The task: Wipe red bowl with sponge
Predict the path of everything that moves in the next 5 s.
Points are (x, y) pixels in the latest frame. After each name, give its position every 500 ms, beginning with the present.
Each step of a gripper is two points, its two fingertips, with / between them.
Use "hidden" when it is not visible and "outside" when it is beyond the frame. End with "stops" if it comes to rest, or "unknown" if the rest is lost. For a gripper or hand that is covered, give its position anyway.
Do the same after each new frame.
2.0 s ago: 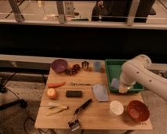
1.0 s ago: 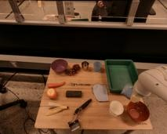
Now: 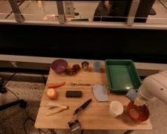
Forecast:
blue sponge: (133, 95) (140, 97) (142, 102) (139, 104) (140, 104) (139, 104) (137, 104) (136, 104) (134, 107) (134, 110) (137, 110)
robot's right gripper: (138, 97)/(138, 96) (145, 98)/(146, 97) (149, 105)/(150, 103) (144, 107)/(145, 106) (146, 105)/(147, 104) (144, 105)/(145, 104) (142, 105)/(143, 104) (141, 106)/(142, 105) (139, 109)/(140, 107) (139, 113)/(140, 111) (143, 114)/(143, 113)

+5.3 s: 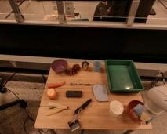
blue sponge: (140, 111) (141, 107) (139, 104) (137, 103) (135, 105) (134, 109) (136, 112) (139, 109) (140, 106) (138, 103) (135, 104)
robot's right gripper: (146, 114)/(147, 112) (148, 110)/(149, 109) (146, 107)/(146, 106) (142, 105)/(142, 104) (140, 107)/(141, 106) (140, 112)/(140, 111) (143, 115)/(143, 114) (149, 114)/(149, 113) (147, 108)/(147, 107) (143, 105)/(144, 104) (140, 106)/(141, 105)

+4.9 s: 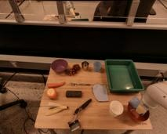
blue sponge: (135, 103) (134, 106) (136, 109) (139, 107) (141, 104) (139, 104) (138, 105) (136, 106) (136, 105) (136, 105) (138, 105)
robot's right gripper: (141, 105)/(141, 104) (139, 108)/(140, 107) (141, 113)/(142, 111) (149, 114)/(150, 112) (147, 107)/(148, 106) (145, 105)/(145, 104) (144, 109)/(145, 108) (142, 109)/(143, 108) (142, 108)/(143, 107) (142, 109)/(144, 106) (140, 114)/(148, 102)

